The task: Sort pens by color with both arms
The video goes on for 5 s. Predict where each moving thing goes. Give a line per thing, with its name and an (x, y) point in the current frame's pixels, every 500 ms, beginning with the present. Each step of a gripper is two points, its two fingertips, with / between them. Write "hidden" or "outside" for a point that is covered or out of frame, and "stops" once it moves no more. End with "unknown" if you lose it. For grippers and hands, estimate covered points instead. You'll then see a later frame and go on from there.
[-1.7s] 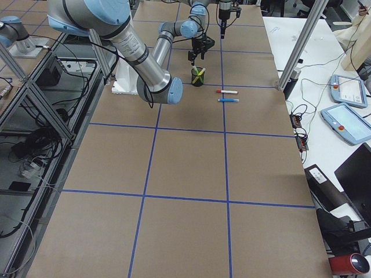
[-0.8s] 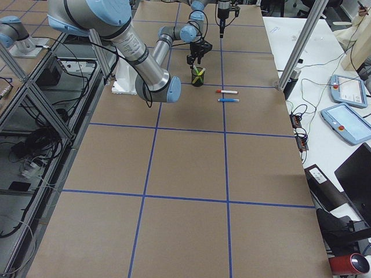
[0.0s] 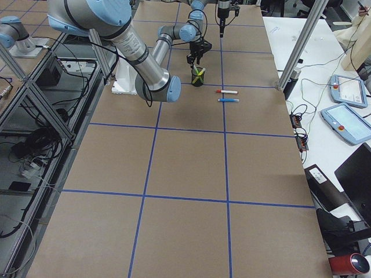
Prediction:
green highlighter pen: (198, 74) (198, 74) (198, 74) (198, 74) (197, 74) (197, 73) (203, 67) (210, 60) (220, 59) (231, 61) (234, 68)
robot's right gripper: (198, 64)/(192, 68) (197, 66)/(193, 69) (197, 67)/(193, 69) (196, 67)/(193, 69) (196, 68)/(194, 69) (195, 67)/(193, 68) (194, 60)/(193, 61) (202, 52)/(200, 54) (214, 50)/(213, 51) (224, 56)/(224, 57) (231, 65)/(231, 67)

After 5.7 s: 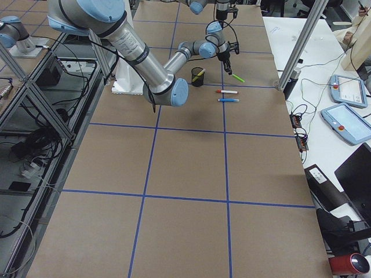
green highlighter pen: (237, 78) (233, 86) (231, 90) stops
robot's left gripper: (220, 35)/(220, 38) (220, 35)/(220, 38) (220, 35)/(220, 39) (217, 40)/(217, 44) (210, 48)/(211, 52) (204, 55)/(205, 59) (205, 63)/(206, 67) (206, 67)/(208, 71) (207, 67)/(208, 71) (207, 68)/(208, 71) (205, 68)/(205, 72)
robot's right gripper: (230, 73)/(230, 75) (229, 72)/(230, 77) (228, 69)/(230, 78) (228, 77)/(230, 86) (228, 82)/(230, 92) (229, 87)/(231, 98) stops

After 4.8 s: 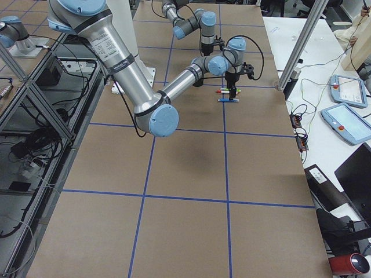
robot's left gripper: (206, 67)/(206, 72) (204, 69)/(204, 73) (203, 69)/(204, 73) (204, 69)/(204, 73) (205, 69)/(205, 72) (205, 70)/(205, 72) (204, 66)/(204, 68) (205, 60)/(205, 61) (217, 51)/(217, 52) (233, 56)/(234, 57) (237, 63)/(237, 64)

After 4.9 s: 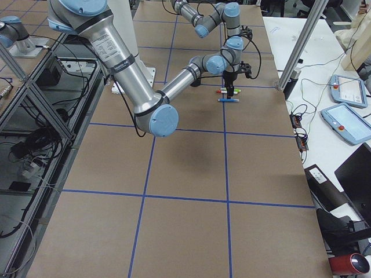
yellow highlighter pen: hidden (227, 75) (224, 77) (224, 80) (224, 82) stops
robot's left gripper: (237, 62)/(237, 64) (233, 67)/(234, 69) (229, 71)/(230, 72) (229, 70)/(229, 72) (230, 53)/(231, 58) (234, 29)/(232, 35) (234, 8)/(230, 14) outside outside outside outside
robot's right gripper: (226, 88)/(228, 99) (226, 88)/(228, 99) (226, 88)/(228, 99) (226, 87)/(228, 98) (227, 86)/(229, 98) (233, 92)/(235, 104) (238, 112)/(242, 126) (239, 139)/(245, 155) (232, 164)/(237, 183) (224, 178)/(227, 199) (218, 183)/(220, 204)

